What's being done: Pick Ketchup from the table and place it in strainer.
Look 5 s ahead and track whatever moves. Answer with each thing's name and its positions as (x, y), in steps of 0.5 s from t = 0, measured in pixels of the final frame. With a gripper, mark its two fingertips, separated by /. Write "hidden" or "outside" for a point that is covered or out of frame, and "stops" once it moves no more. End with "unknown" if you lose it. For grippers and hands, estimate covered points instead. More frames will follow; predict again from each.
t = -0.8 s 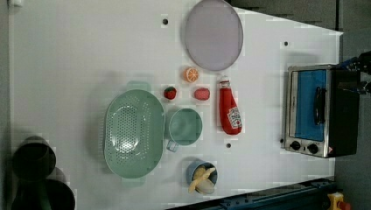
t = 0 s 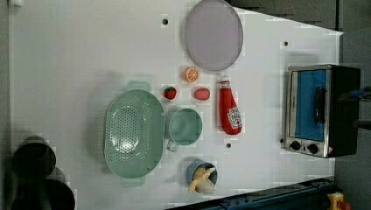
red ketchup bottle: (230, 108) (230, 108) (230, 108) (230, 108) (230, 108) (230, 108) (241, 108) (268, 109) (278, 106) (241, 113) (185, 126)
black two-finger gripper: (340, 97)/(354, 124) (299, 102)/(315, 115) (260, 108)/(278, 108) (245, 110)/(263, 111) (230, 113)/(247, 113) (223, 116)/(239, 116) (230, 118)/(246, 118) (256, 120)/(271, 121) (263, 119)/(280, 121) (227, 127)/(244, 128) (170, 141)/(188, 142)

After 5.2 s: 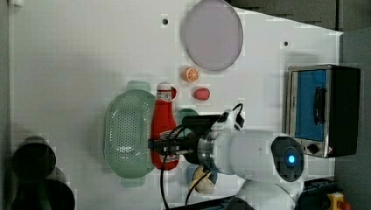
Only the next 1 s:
red ketchup bottle: (164, 130) (145, 136) (134, 138)
black two-finger gripper: (148, 144)/(167, 146) (132, 148)/(149, 148) (127, 146)/(144, 146)

